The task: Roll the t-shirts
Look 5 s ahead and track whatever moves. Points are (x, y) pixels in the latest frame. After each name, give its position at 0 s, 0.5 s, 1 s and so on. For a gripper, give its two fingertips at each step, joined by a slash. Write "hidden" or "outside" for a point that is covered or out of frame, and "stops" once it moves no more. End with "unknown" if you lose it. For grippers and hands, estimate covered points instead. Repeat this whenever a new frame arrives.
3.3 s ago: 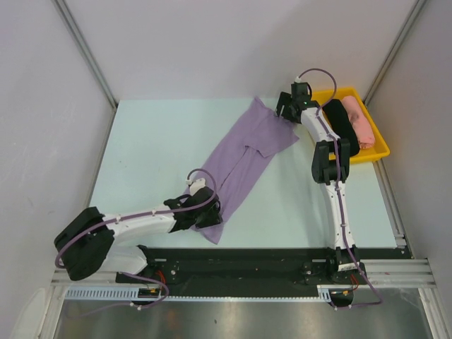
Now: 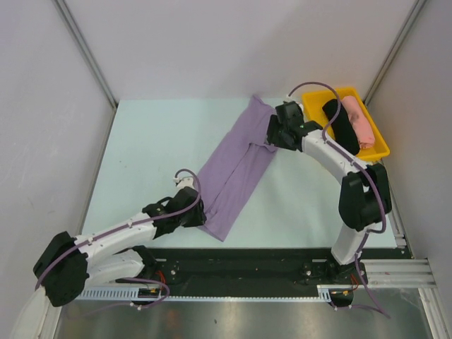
robot's left gripper: (198, 218)/(205, 218) (201, 220)/(207, 219) (202, 220)/(207, 220) (201, 220)/(206, 220) (205, 219)/(205, 219) (204, 218)/(204, 218) (197, 225)/(200, 224) (183, 211)/(193, 206) (172, 216)/(180, 208) stops
robot's right gripper: (269, 142)/(284, 146) (249, 168)/(259, 168) (249, 172)/(257, 172) (249, 171)/(256, 172) (250, 171)/(257, 171) (250, 170)/(257, 171) (247, 169)/(259, 170) (247, 182)/(259, 181) (217, 231)/(227, 222) (219, 243)/(226, 232) (218, 242)/(224, 231)

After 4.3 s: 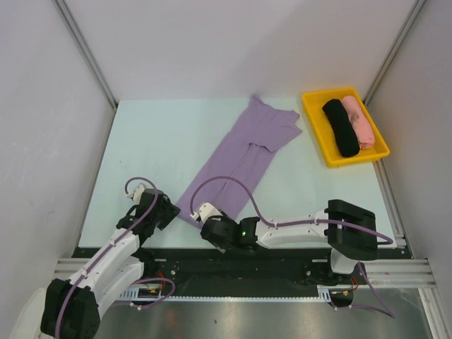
robot's left gripper: (171, 217)/(178, 209) (171, 215)/(178, 208) (172, 212)/(174, 209) (170, 207)/(170, 207) (173, 198)/(173, 198) (184, 182)/(184, 182) (188, 181)/(192, 178) (193, 181)/(198, 177) (209, 194)/(209, 193) (208, 195)/(211, 193) (198, 187)/(199, 187)
robot's right gripper: (218, 240)/(227, 229) (219, 244)/(225, 232) (220, 238)/(222, 234) (219, 235)/(219, 234) (222, 226)/(222, 226) (230, 211)/(231, 210) (238, 204)/(238, 203) (239, 202)/(240, 202) (238, 202)/(248, 198) (234, 198)/(240, 196) (240, 204)/(244, 202)

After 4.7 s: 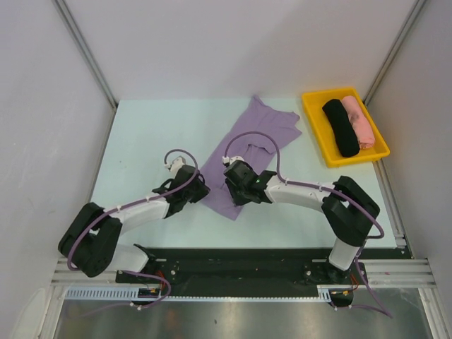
robot's left gripper: (206, 190)/(208, 189) (196, 188)/(197, 188) (189, 185)/(193, 182) (214, 190)/(214, 190) (219, 199)/(219, 199) (205, 188)/(210, 184) (185, 204)/(193, 196) (187, 201)/(195, 193) (186, 198)/(192, 192) (187, 193)/(187, 193) (186, 193)/(187, 192)
robot's right gripper: (235, 201)/(240, 199) (240, 204)/(244, 203) (241, 204)/(246, 202) (235, 195)/(240, 193) (239, 209)/(243, 208) (233, 203)/(238, 201) (228, 204)/(233, 202) (226, 203)/(232, 200) (223, 203)/(227, 201) (224, 206)/(232, 201) (221, 220)/(228, 211)

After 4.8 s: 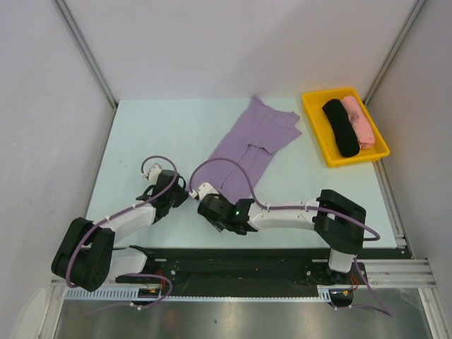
robot's left gripper: (186, 193)/(187, 193) (186, 192)/(187, 192) (185, 193)/(185, 193) (177, 199)/(177, 199) (179, 210)/(187, 204) (193, 222)/(202, 214) (198, 217)/(201, 215) (201, 214)/(201, 214) (201, 212)/(201, 212) stops
robot's right gripper: (218, 219)/(225, 211) (226, 220)/(232, 212) (230, 218)/(231, 217) (222, 229)/(222, 229) (224, 229)/(224, 229) (224, 229)/(224, 229) (225, 229)/(225, 229) (218, 230)/(223, 224) (208, 231)/(216, 219) (210, 228)/(217, 218) (214, 219)/(215, 218)

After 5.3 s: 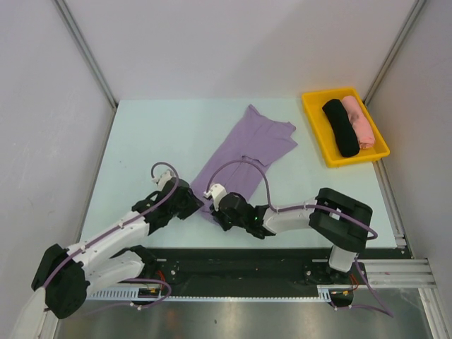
robot's left gripper: (196, 208)/(202, 203) (195, 207)/(196, 207) (200, 205)/(200, 205) (199, 198)/(200, 198) (194, 193)/(195, 193) stops
robot's right gripper: (215, 218)/(215, 218) (219, 214)/(220, 213) (221, 213)/(221, 213) (222, 212)/(223, 212) (222, 212)/(222, 212) (223, 209)/(229, 207) (225, 218)/(233, 213) (233, 215)/(235, 214) (228, 221)/(235, 216) (236, 216)/(237, 215) (237, 219)/(237, 219)

